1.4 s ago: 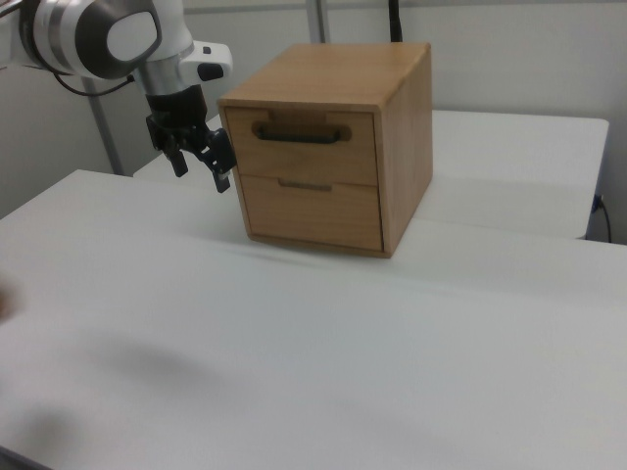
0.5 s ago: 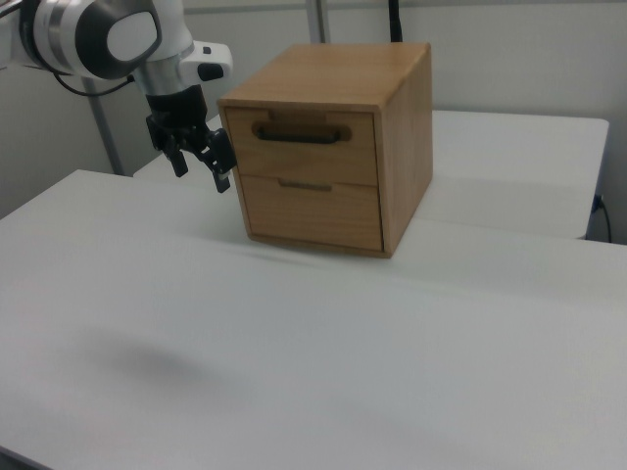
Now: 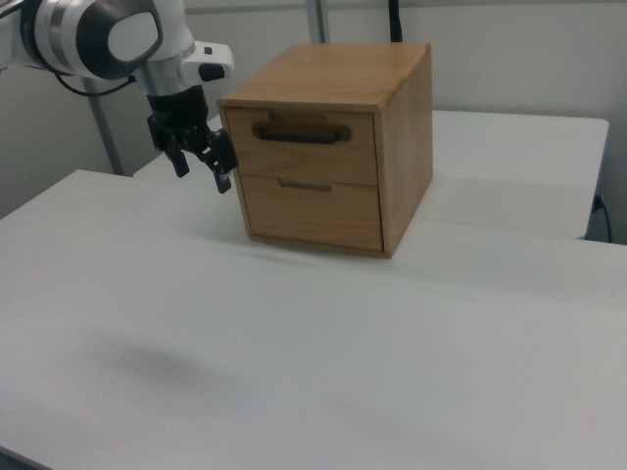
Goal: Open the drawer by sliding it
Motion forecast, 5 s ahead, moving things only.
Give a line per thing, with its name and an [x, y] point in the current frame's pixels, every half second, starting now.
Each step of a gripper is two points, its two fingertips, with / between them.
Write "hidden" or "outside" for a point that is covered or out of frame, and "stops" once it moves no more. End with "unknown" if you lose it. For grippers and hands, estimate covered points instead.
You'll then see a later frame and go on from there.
gripper: [226, 189]/[188, 175] [234, 198]/[194, 186] [251, 194]/[212, 184] [260, 171]/[237, 152] [259, 171]/[241, 156] [262, 168]/[239, 142] [263, 168]/[242, 141] [263, 168]/[242, 141] [265, 168]/[253, 135] [296, 178]/[290, 142] [298, 173]/[292, 137]

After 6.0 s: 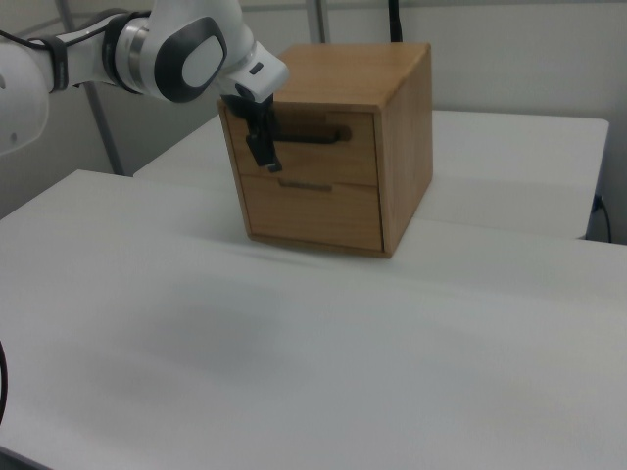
wooden drawer with black handle: [303, 146] [303, 146] [303, 146] [303, 146] [303, 146] [302, 147] [300, 150] [292, 160] [284, 170] [279, 176] [275, 182]
gripper: [278, 169]/[277, 133] [288, 158]/[294, 128] [297, 160]/[303, 133] [302, 155]/[306, 135] [304, 151]/[308, 132] [307, 147]/[308, 140] [303, 151]/[304, 145] [292, 164]/[293, 158] [282, 177]/[282, 172] [276, 186]/[276, 181] [276, 194]/[275, 189]

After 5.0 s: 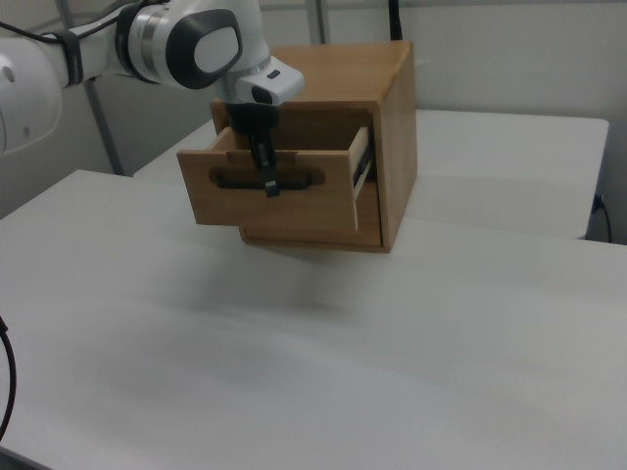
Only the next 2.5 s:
gripper: [275, 194]/[274, 189] [260, 199]/[253, 187] [259, 200]/[240, 177] [266, 187]/[231, 168] [268, 191]/[228, 174] [251, 194]/[212, 180]

